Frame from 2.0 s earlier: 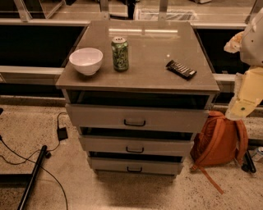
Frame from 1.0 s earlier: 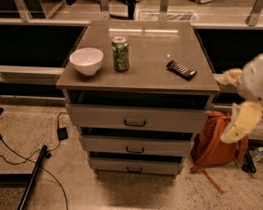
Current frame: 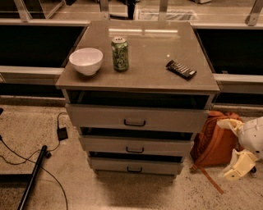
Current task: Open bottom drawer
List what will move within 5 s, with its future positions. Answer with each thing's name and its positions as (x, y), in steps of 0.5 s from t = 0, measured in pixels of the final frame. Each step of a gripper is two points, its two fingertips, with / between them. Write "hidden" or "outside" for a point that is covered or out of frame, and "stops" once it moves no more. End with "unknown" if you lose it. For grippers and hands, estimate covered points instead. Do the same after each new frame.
white robot gripper with yellow fingers: (217, 123)/(220, 176) (197, 143)/(201, 192) (186, 151)/(192, 198) (178, 154)/(187, 199) (171, 156)/(182, 200) (173, 157)/(185, 199) (170, 157)/(184, 198) (168, 160)/(179, 199) (165, 163)/(175, 200) (164, 164)/(171, 199) (162, 161)/(168, 194)

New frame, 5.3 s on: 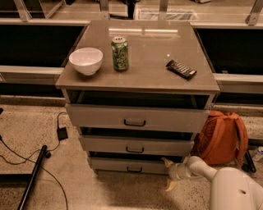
grey drawer with black handle: (135, 164) (135, 164) (134, 165) (134, 167) (134, 169) (134, 169) (134, 169) (134, 169) (134, 171) (133, 173) (133, 178)
white robot gripper with yellow fingers: (162, 158)/(166, 191) (161, 161)/(164, 186) (159, 164)/(160, 181) (158, 167)/(160, 183) (158, 170)/(162, 188) (158, 166)/(165, 194) (159, 160)/(166, 195) (160, 166)/(163, 190) (160, 171)/(163, 190) (161, 178)/(163, 192) (160, 187)/(164, 203)

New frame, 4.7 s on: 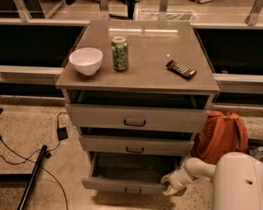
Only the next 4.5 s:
grey drawer with black handle: (133, 175) (133, 179) (133, 181) (133, 181) (133, 181) (133, 181) (133, 182) stops
white robot gripper with yellow fingers: (161, 181)/(164, 193) (160, 189)/(165, 205) (162, 192)/(166, 208) (156, 185)/(158, 194) (154, 182)/(156, 187) (155, 185)/(156, 188) (155, 192)/(157, 195) (156, 194)/(157, 197) (159, 192)/(160, 195) (161, 191)/(162, 194)

